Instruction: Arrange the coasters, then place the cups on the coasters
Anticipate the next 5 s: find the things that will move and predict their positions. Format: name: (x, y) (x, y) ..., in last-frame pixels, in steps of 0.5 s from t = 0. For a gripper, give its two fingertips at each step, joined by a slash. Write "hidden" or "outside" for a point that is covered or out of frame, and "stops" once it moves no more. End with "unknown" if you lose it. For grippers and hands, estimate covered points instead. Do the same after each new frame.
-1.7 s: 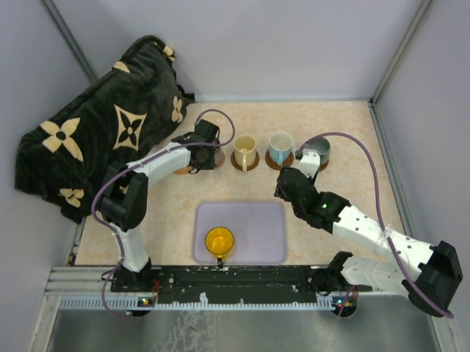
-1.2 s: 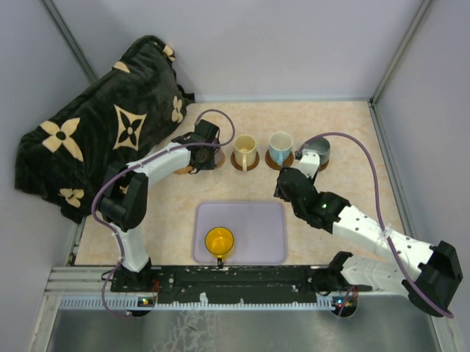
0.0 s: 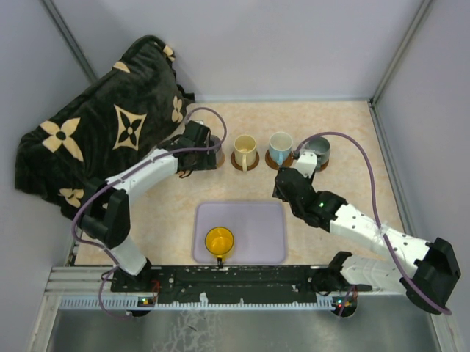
robot's left gripper: (192, 167)/(213, 166) (191, 172)/(211, 171) (191, 170)/(212, 168) (190, 171)/(211, 168) (189, 170)/(210, 168) (191, 166)/(214, 164) (192, 184)/(216, 185) (193, 217)/(216, 221) (204, 254)/(227, 266) (203, 253)/(228, 263) (199, 256)/(223, 263)

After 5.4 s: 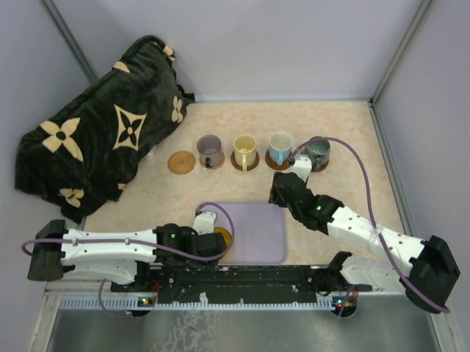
yellow glass mug with black handle: (218, 242) (218, 241) (218, 240) (216, 237) (213, 234) (203, 213) (189, 189) (179, 168) (178, 153) stops
robot's left gripper: (195, 257)/(217, 262) (200, 257)/(219, 262) (202, 258)/(218, 262) (207, 259)/(212, 261) (205, 255)/(209, 257) (202, 235)/(207, 236) (185, 203)/(189, 203) (178, 183)/(182, 183) (175, 171)/(179, 171) stops

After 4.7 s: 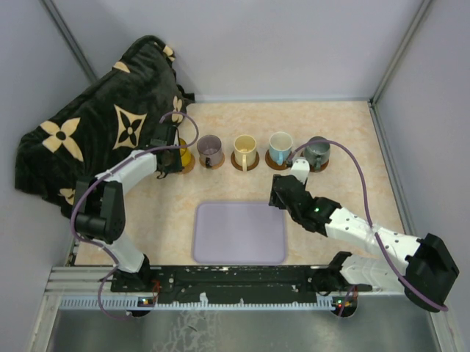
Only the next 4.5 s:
robot's left gripper: (176, 170)/(180, 170) (176, 171)/(180, 171) (176, 172)/(180, 171) (176, 171)/(179, 171) (172, 169)/(182, 167) (162, 165)/(186, 161) (149, 154)/(175, 149) (137, 158)/(164, 152) (120, 169)/(148, 160) (108, 183)/(136, 171)
robot's right gripper: (272, 192)/(286, 193) (272, 192)/(286, 193) (272, 192)/(286, 193) (272, 192)/(286, 193) (272, 192)/(286, 193) (272, 192)/(287, 193) (284, 187)/(300, 189) (313, 176)/(337, 186) (349, 176)/(373, 196) (356, 179)/(379, 201)

